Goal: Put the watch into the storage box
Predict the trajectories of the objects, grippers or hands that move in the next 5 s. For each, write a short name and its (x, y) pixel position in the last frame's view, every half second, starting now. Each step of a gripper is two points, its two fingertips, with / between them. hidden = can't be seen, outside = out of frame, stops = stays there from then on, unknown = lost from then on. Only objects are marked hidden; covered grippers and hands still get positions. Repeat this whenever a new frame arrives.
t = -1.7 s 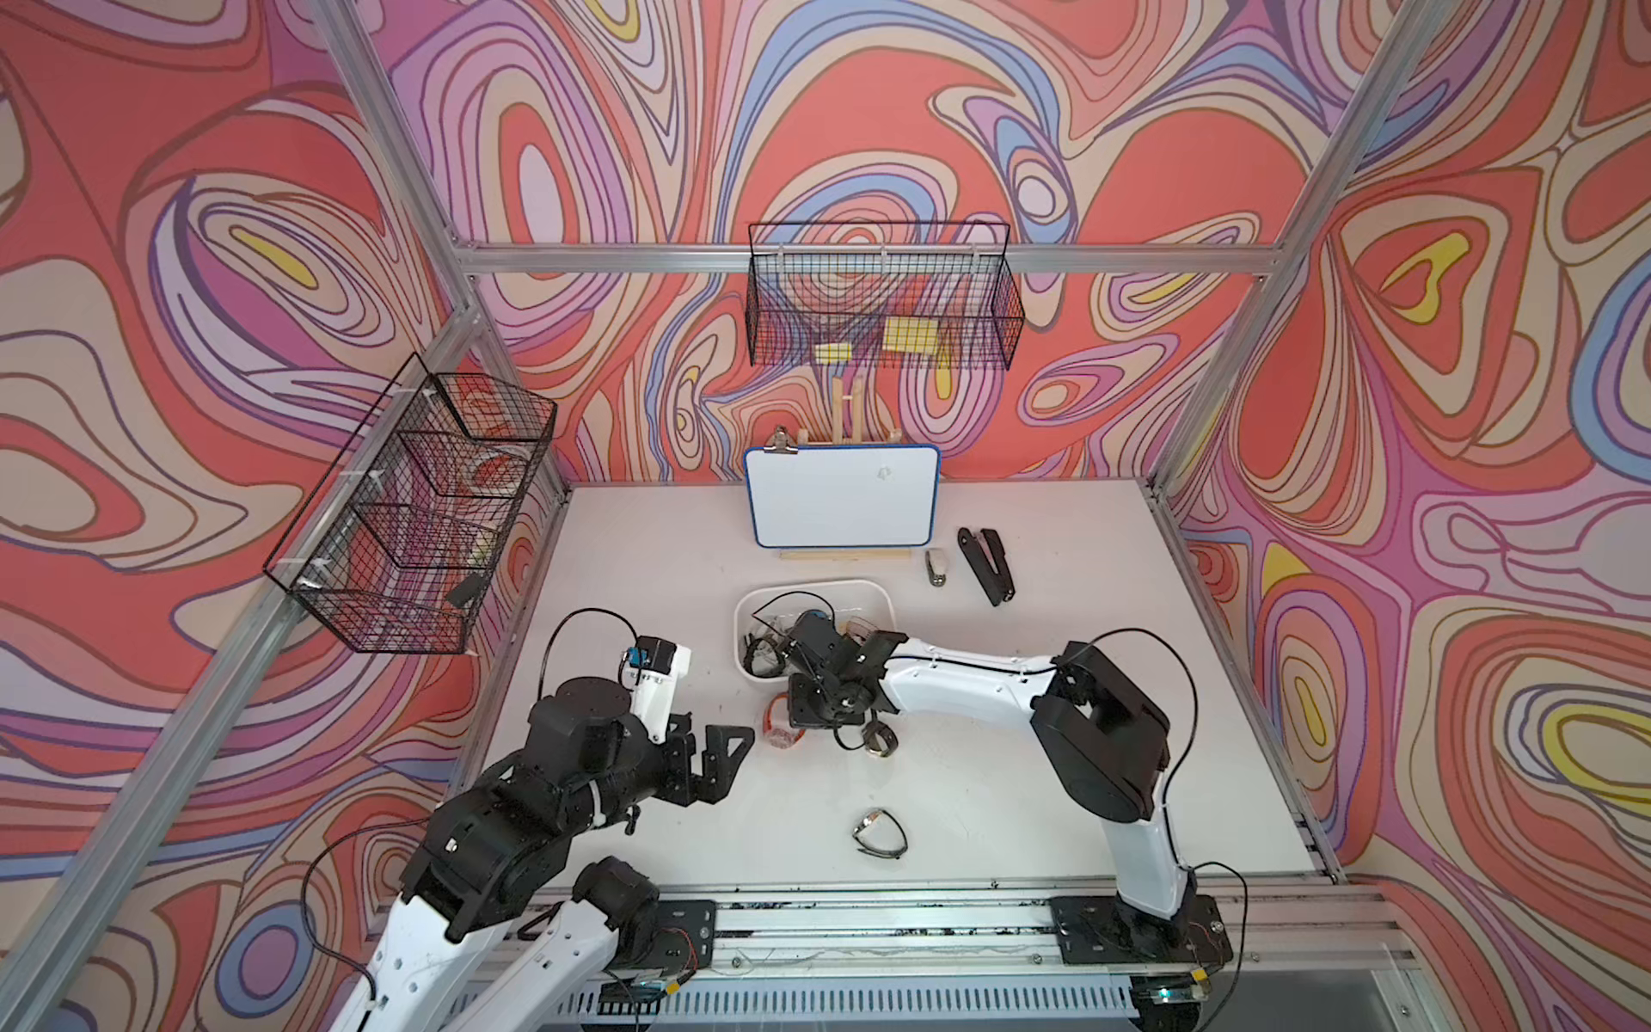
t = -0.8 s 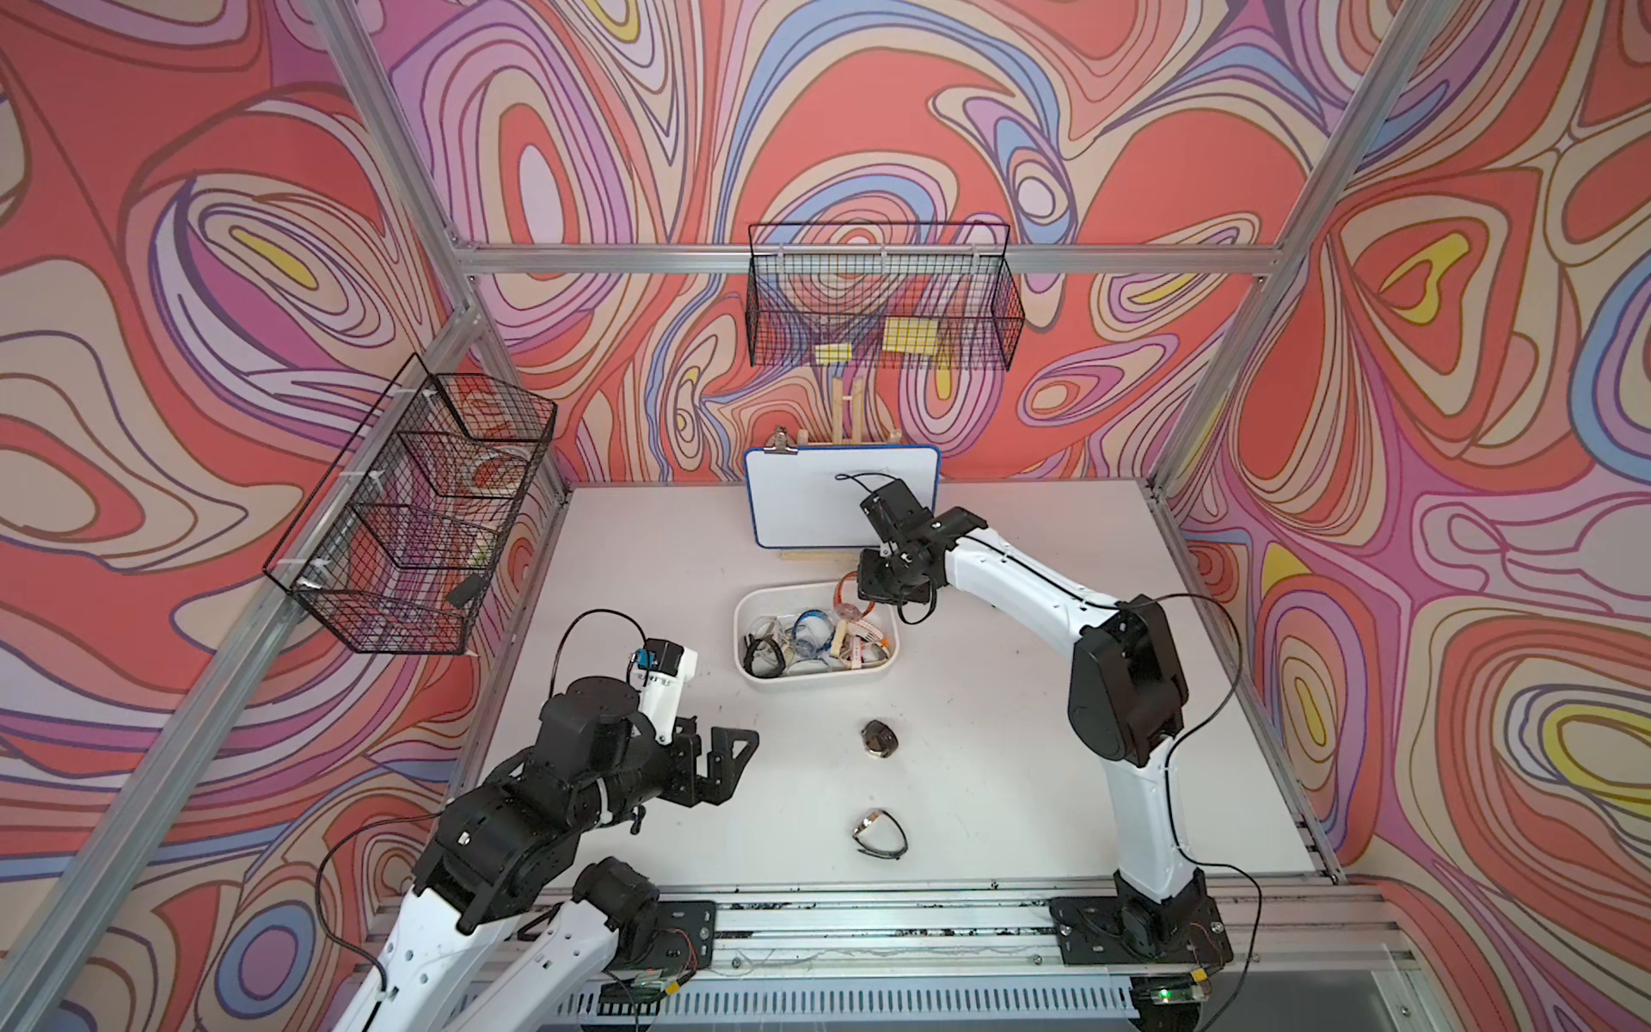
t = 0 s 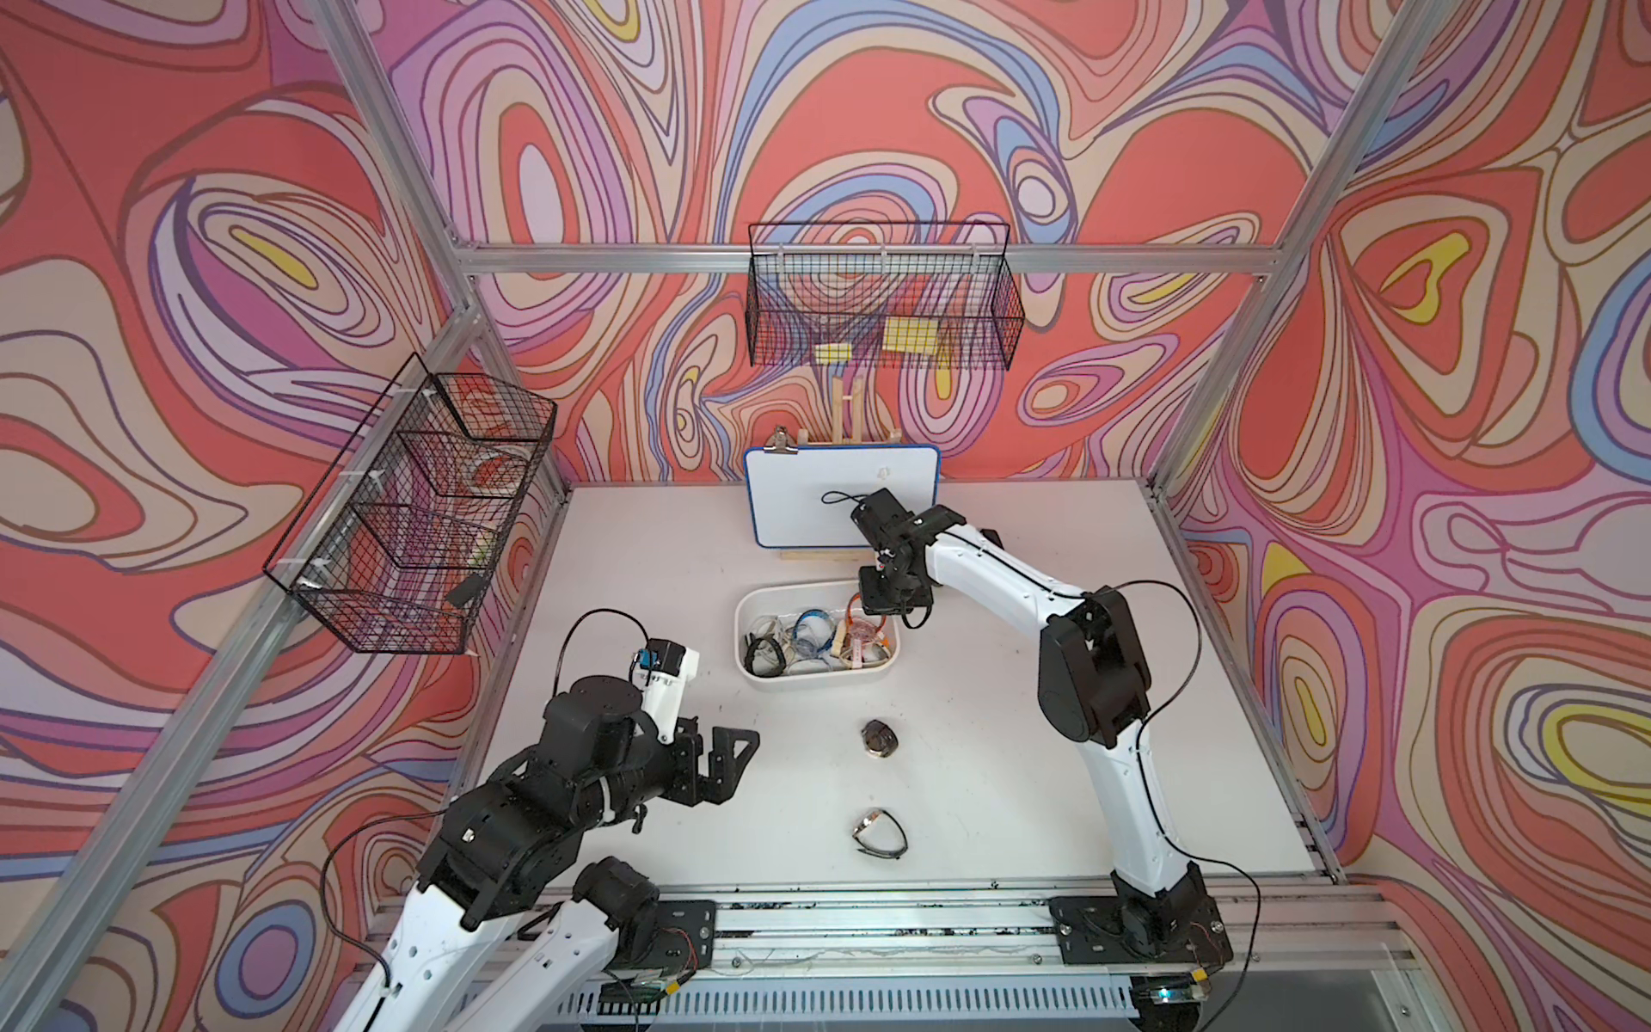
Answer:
robot's left gripper: (698, 726)/(758, 739) (699, 726)/(759, 739) (699, 726)/(759, 739) (700, 726)/(759, 738) (700, 726)/(759, 738) (700, 726)/(759, 738) (725, 738)/(780, 756) (762, 755)/(818, 791) (761, 750)/(819, 784) stops
robot's right gripper: (881, 609)/(885, 609) (871, 620)/(888, 618) (865, 585)/(888, 585) (857, 607)/(875, 604) (863, 620)/(878, 616) (859, 605)/(885, 600) (889, 683)/(912, 681) (882, 726)/(900, 722) (874, 729)/(887, 726) (877, 747)/(884, 745) (878, 745)/(881, 745)

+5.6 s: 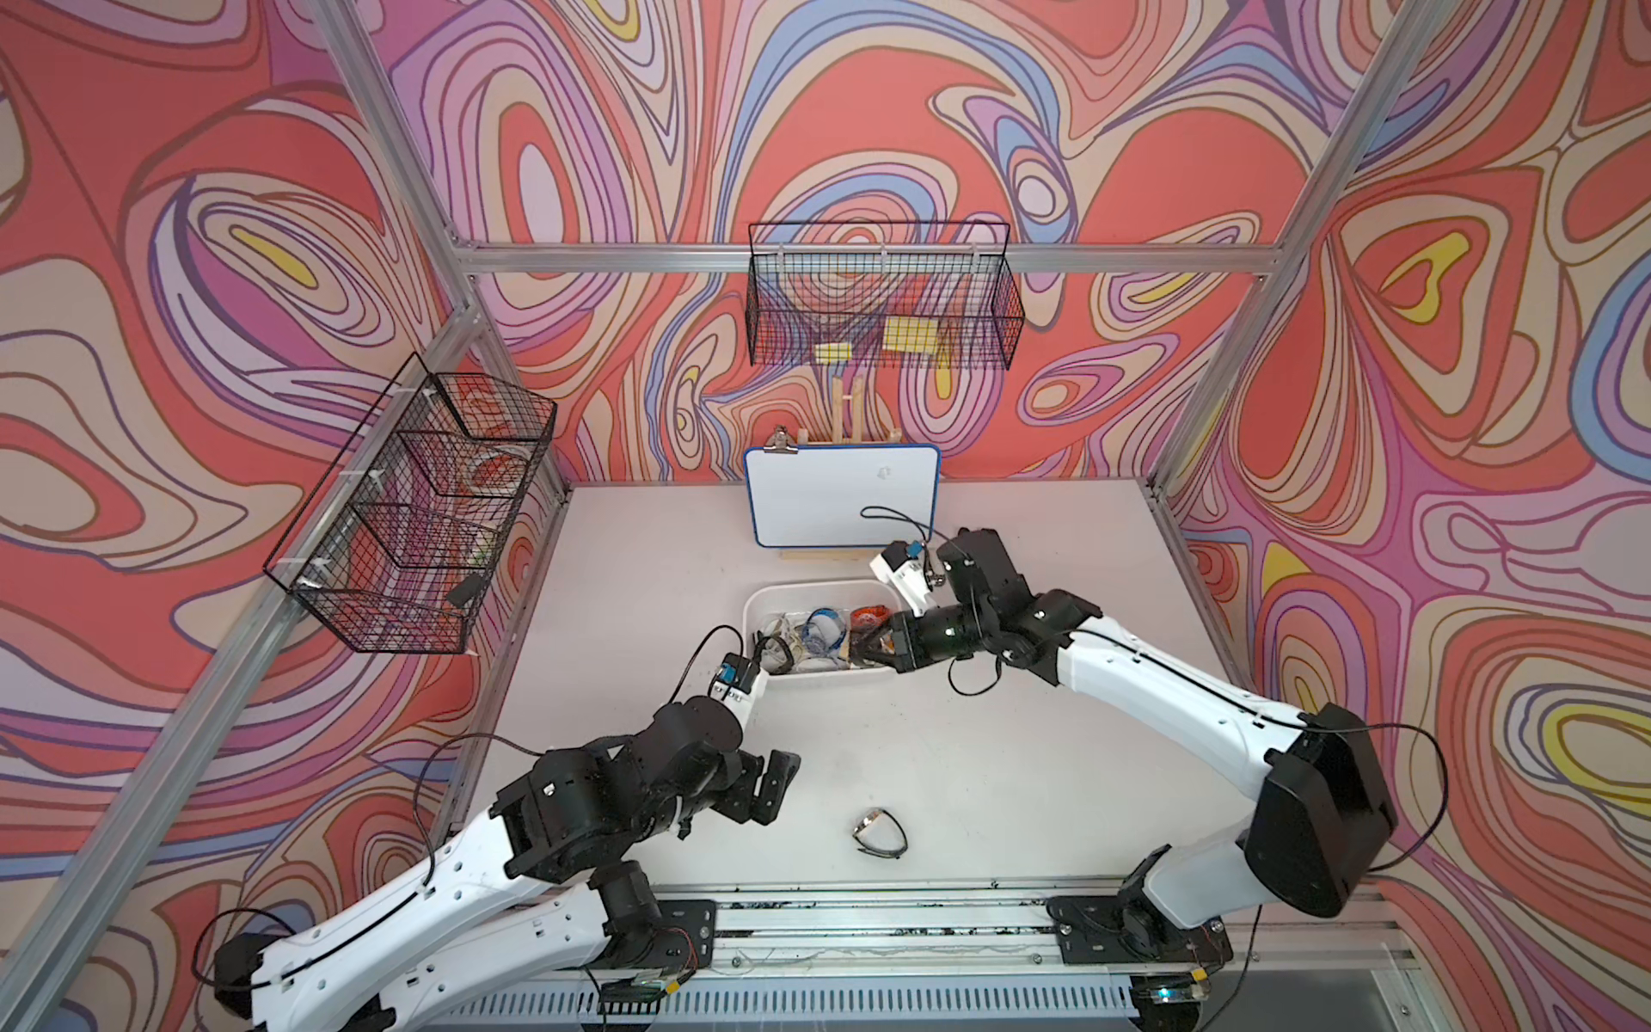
chunky dark watch: (877, 645) (843, 611) stops
robot's left gripper: (735, 735)/(797, 763) (710, 731)/(777, 755) (708, 731)/(775, 755) (708, 731)/(775, 755) (708, 732)/(776, 756) (714, 735)/(781, 759) (786, 759)/(844, 797) (841, 801)/(883, 837) (854, 814)/(885, 840) (862, 826)/(871, 834) (851, 807)/(859, 813)
robot's right gripper: (855, 649)/(857, 648) (833, 621)/(836, 620) (830, 601)/(834, 600) (828, 609)/(831, 608) (829, 614)/(835, 612) (814, 601)/(849, 592) (885, 650)/(938, 631) (947, 706)/(1000, 703) (961, 712)/(1013, 710) (960, 716)/(1009, 710) (972, 740)/(1015, 723)

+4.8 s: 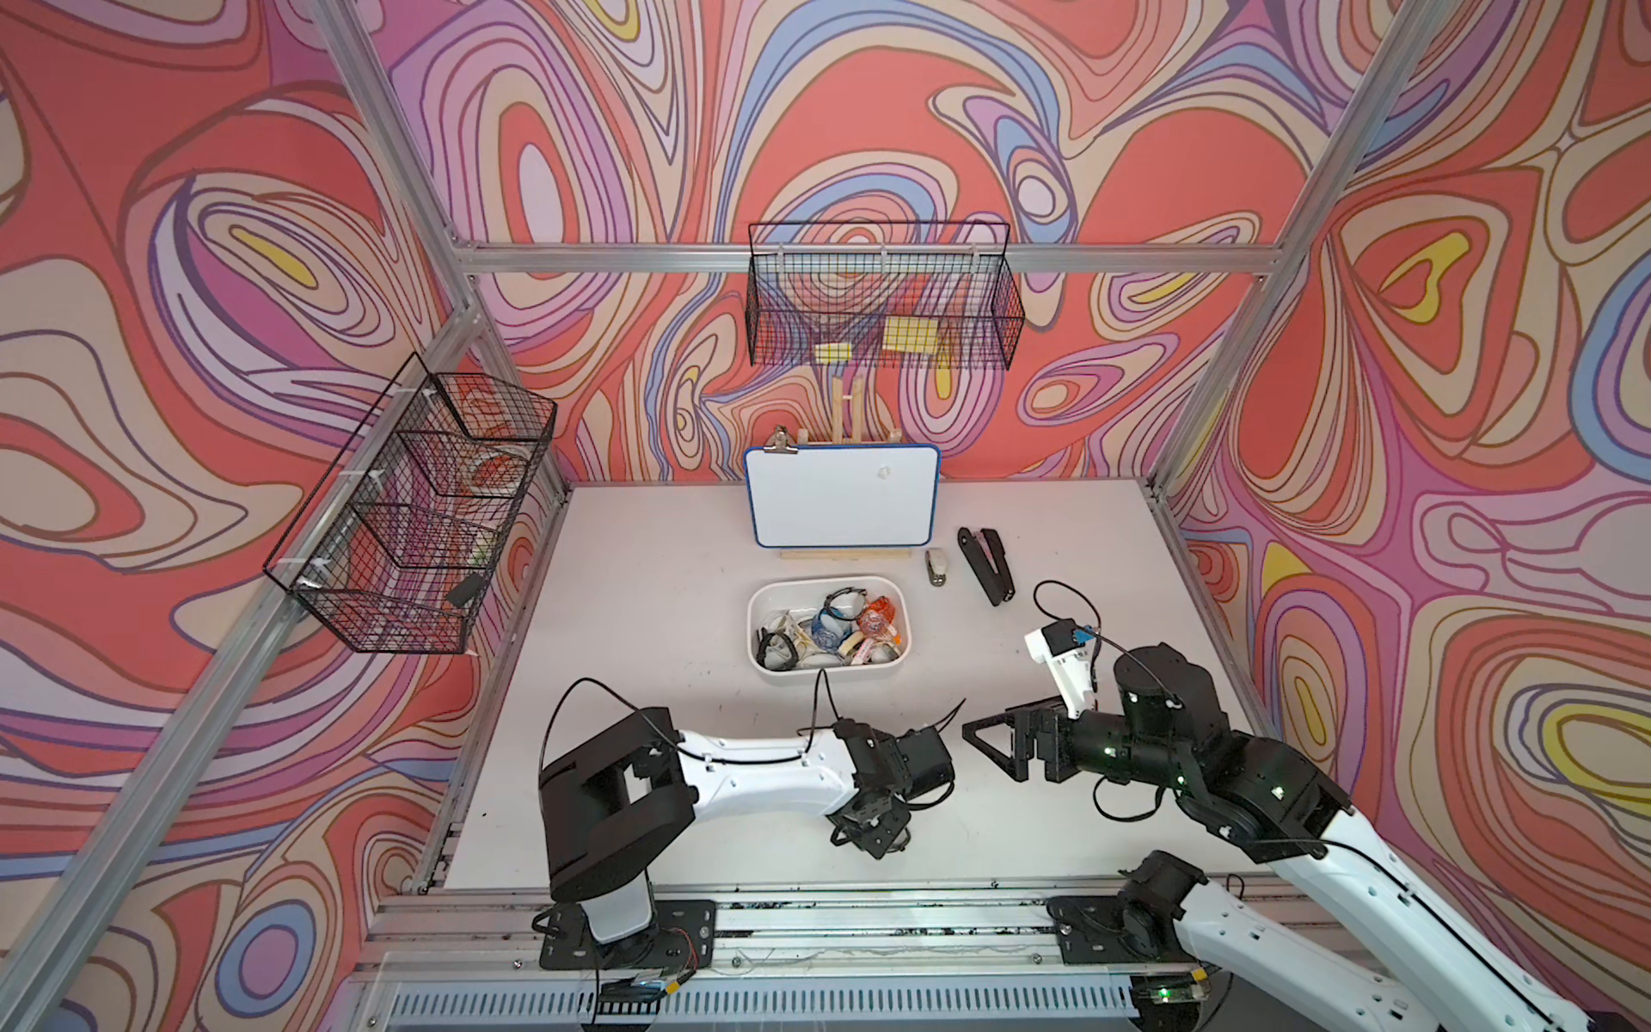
thin-strap watch with gold face: (880, 833) (861, 775) (808, 646) (796, 609) stops
robot's left gripper: (860, 821)/(867, 828) (839, 772)/(848, 777) (802, 638)/(810, 640) (787, 600)/(795, 602) (783, 603)/(791, 605) (778, 603)/(787, 606) (768, 576)/(801, 585) (744, 578)/(790, 583) (654, 603)/(731, 606) (615, 644)/(684, 636) (626, 636)/(692, 632)
robot's right gripper: (964, 731)/(1007, 717) (980, 765)/(1020, 742) (963, 754)/(1001, 728) (923, 728)/(963, 693) (880, 706)/(920, 664) (879, 710)/(920, 669) (869, 704)/(910, 666) (851, 678)/(897, 648) (968, 572)/(1030, 579) (1040, 588)/(1105, 601) (1045, 586)/(1111, 595)

